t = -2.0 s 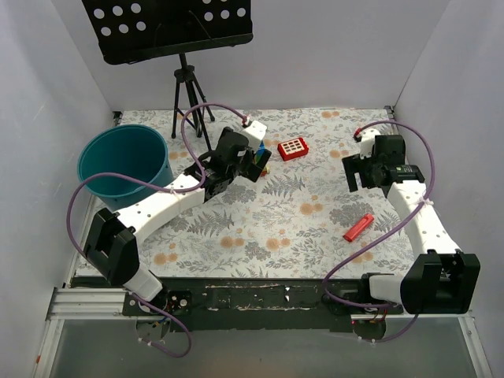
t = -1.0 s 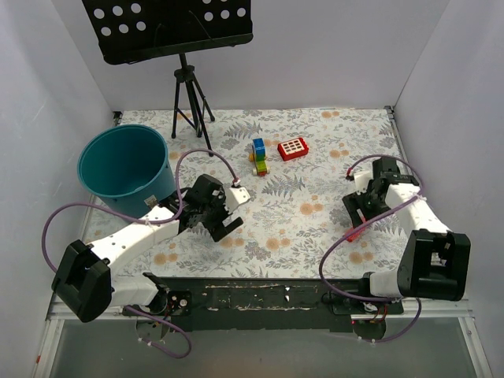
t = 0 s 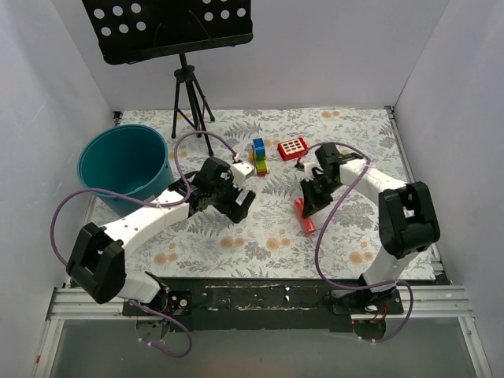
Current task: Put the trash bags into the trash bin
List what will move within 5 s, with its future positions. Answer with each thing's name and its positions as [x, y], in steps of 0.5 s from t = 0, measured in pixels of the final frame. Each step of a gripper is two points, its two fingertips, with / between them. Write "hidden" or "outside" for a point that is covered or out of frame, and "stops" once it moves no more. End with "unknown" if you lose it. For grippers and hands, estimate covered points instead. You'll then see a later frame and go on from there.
red trash bag roll: [304, 216] [287, 224] [286, 224] [277, 225] [273, 226] [274, 226] [278, 228] [276, 229] [280, 226] [263, 221] [251, 216]
single red trash bag: [304, 216] [287, 224] [286, 224] [277, 225] [273, 226] [274, 226] [278, 228] [275, 229] [273, 225] [255, 213] [251, 204]
robot's left gripper: [227, 198]/[247, 215] [237, 205]/[259, 213] [244, 206]/[264, 211] [239, 213]/[259, 217] [242, 220]/[262, 222] [255, 217]/[266, 216] [262, 224]/[273, 225] [271, 231]/[272, 232] [266, 218]/[267, 218] [244, 204]/[245, 204] [245, 190]/[246, 191]
robot's right gripper: [306, 215]/[306, 215] [282, 222]/[291, 221] [290, 219]/[294, 219] [273, 221]/[277, 220] [281, 221]/[290, 217] [288, 213]/[298, 210] [303, 193]/[314, 191] [307, 194]/[317, 192] [297, 199]/[308, 197] [275, 223]/[288, 217] [269, 208]/[282, 202]

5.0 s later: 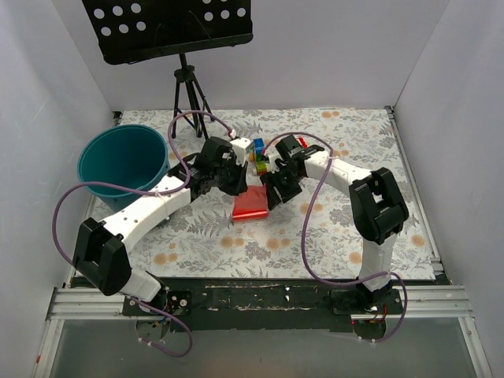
red trash bag roll: [250, 216] [253, 224] [256, 226] [252, 223] [244, 217] [239, 213] [239, 213] [233, 209] stops
single red trash bag: [250, 203] [249, 200] [245, 196] [238, 193] [231, 191] [226, 185] [225, 174] [221, 167] [220, 163] [218, 162] [215, 162]
robot's left gripper: [246, 188]/[247, 189] [240, 177]/[241, 177] [222, 163]/[224, 163] [216, 160]/[217, 161] [209, 167]/[210, 167] [207, 149]/[208, 150] [207, 131]/[208, 132] [205, 113]/[206, 114] [203, 109]/[205, 110] [196, 112]/[197, 113] [189, 109]/[191, 111]
robot's right gripper: [269, 208]/[282, 202] [274, 202]/[287, 194] [272, 203]/[279, 195] [271, 229]/[271, 229] [261, 219]/[261, 219] [252, 210]/[252, 210] [249, 209]/[250, 209] [246, 208]/[248, 208] stops

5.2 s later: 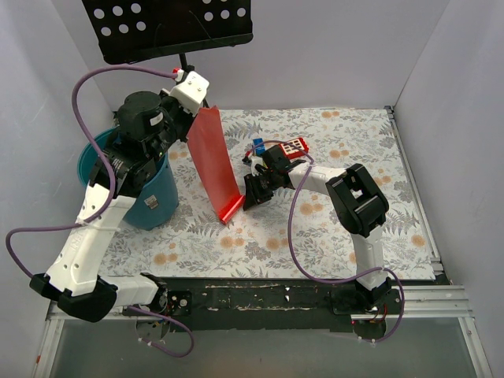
red trash bag roll: [232, 209] [231, 210] [230, 211] [242, 208] [272, 201] [302, 193] [309, 185] [312, 199] [315, 218] [317, 230] [312, 231]
single red trash bag: [213, 161] [207, 167] [201, 172] [209, 181] [237, 194] [265, 207] [270, 207] [272, 212] [273, 220] [274, 225] [273, 227]
robot's left gripper: [187, 106]/[189, 107] [180, 115]/[182, 116] [159, 120]/[161, 121] [156, 129]/[157, 130] [201, 158]/[202, 160] [217, 185]/[236, 206] [265, 173]/[273, 197] [298, 195]/[298, 202] [288, 233]/[288, 234] [288, 229]/[288, 229] [279, 232]/[280, 232]
robot's right gripper: [244, 208]/[248, 207] [242, 207]/[249, 206] [234, 207]/[245, 206] [226, 209]/[235, 208] [271, 200]/[271, 200] [299, 188]/[299, 188] [307, 178]/[307, 178] [314, 185]/[314, 185] [309, 229]/[309, 229] [314, 226]/[323, 225] [309, 224]/[323, 223]

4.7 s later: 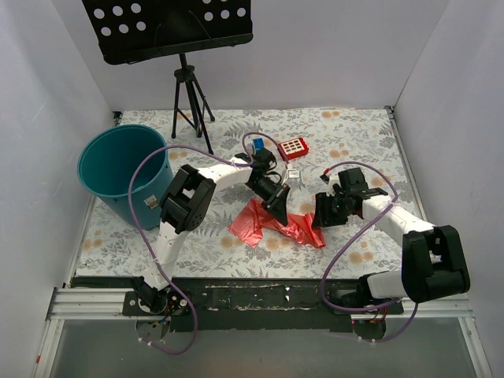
red trash bag roll: [317, 230] [309, 232] [308, 232] [306, 229] [294, 229] [281, 230] [277, 225] [273, 227] [266, 229] [266, 230] [273, 215]
single red trash bag: [274, 224] [272, 229] [271, 228] [270, 227] [263, 226] [261, 232] [255, 225] [255, 232] [249, 237] [248, 236] [252, 227]
robot's left gripper: [287, 225]/[287, 225] [275, 234]/[276, 234] [275, 230]/[275, 230] [272, 227]/[273, 227] [271, 214]/[271, 214] [244, 239]/[244, 240] [250, 215]/[250, 216] [231, 235]/[231, 236] [224, 246]/[224, 247] [227, 240]/[228, 242] [228, 242]/[229, 244]
robot's right gripper: [312, 225]/[322, 225] [305, 224]/[322, 222] [300, 221]/[319, 217] [313, 213]/[333, 212] [305, 217]/[325, 215] [294, 222]/[313, 217] [285, 210]/[304, 204] [272, 218]/[290, 210] [264, 221]/[278, 213] [258, 228]/[268, 218] [258, 226]/[264, 219]

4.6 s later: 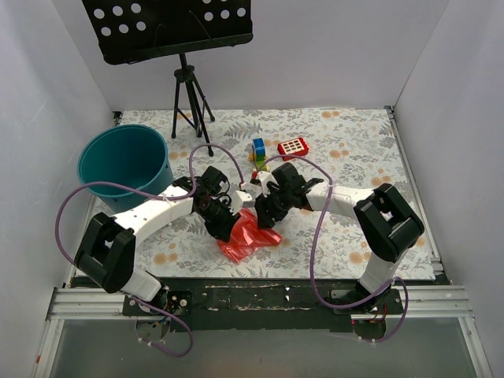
red trash bag roll: [266, 230] [275, 210] [284, 190] [292, 176] [297, 174] [300, 172] [303, 171] [304, 172] [311, 172] [326, 166] [354, 148]
single red trash bag: [247, 236] [253, 224] [259, 212] [264, 205] [267, 204] [269, 201] [270, 200] [270, 200] [267, 207] [265, 209] [262, 202]
robot's left gripper: [228, 241]/[229, 242] [228, 241]/[229, 242] [232, 201]/[243, 216] [268, 156]/[277, 173] [278, 161]/[283, 175] [284, 169]/[286, 174] [286, 168]/[287, 172] [287, 170]/[287, 171] [293, 175]/[293, 176] [301, 183]/[301, 185] [278, 173]/[278, 174]
robot's right gripper: [258, 227]/[267, 218] [258, 224]/[263, 219] [277, 206]/[278, 205] [281, 166]/[282, 165] [285, 166]/[286, 166] [292, 162]/[292, 161] [294, 162]/[295, 162] [295, 162]/[296, 161] [294, 165]/[295, 165] [335, 167]/[336, 166] [356, 141]/[357, 141]

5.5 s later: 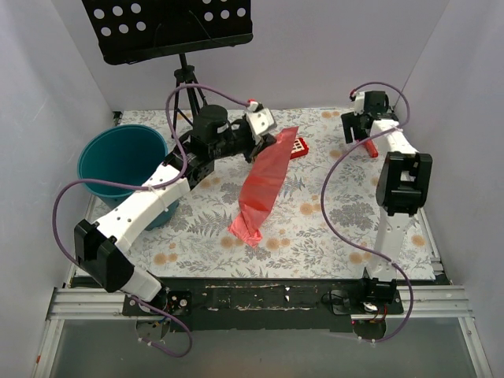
single red trash bag: [263, 183] [265, 149] [274, 117] [286, 146] [307, 142] [312, 135] [314, 136] [317, 156] [312, 168] [305, 177] [302, 180]
robot's left gripper: [276, 139]/[276, 141] [274, 86]/[275, 87] [275, 46]/[277, 48] [268, 58]/[291, 78] [237, 130]/[256, 153] [272, 149]/[286, 162] [289, 153]/[291, 156] [291, 158]/[292, 159] [287, 159]/[288, 159] [283, 155]/[283, 156] [281, 155]/[281, 156]
robot's right gripper: [348, 139]/[368, 135] [280, 166]/[291, 146] [266, 160]/[273, 149] [274, 162]/[274, 162] [305, 131]/[305, 131] [307, 123]/[307, 123] [308, 125]/[308, 125] [318, 143]/[334, 143] [309, 171]/[320, 154] [291, 173]/[299, 156] [282, 172]/[284, 160]

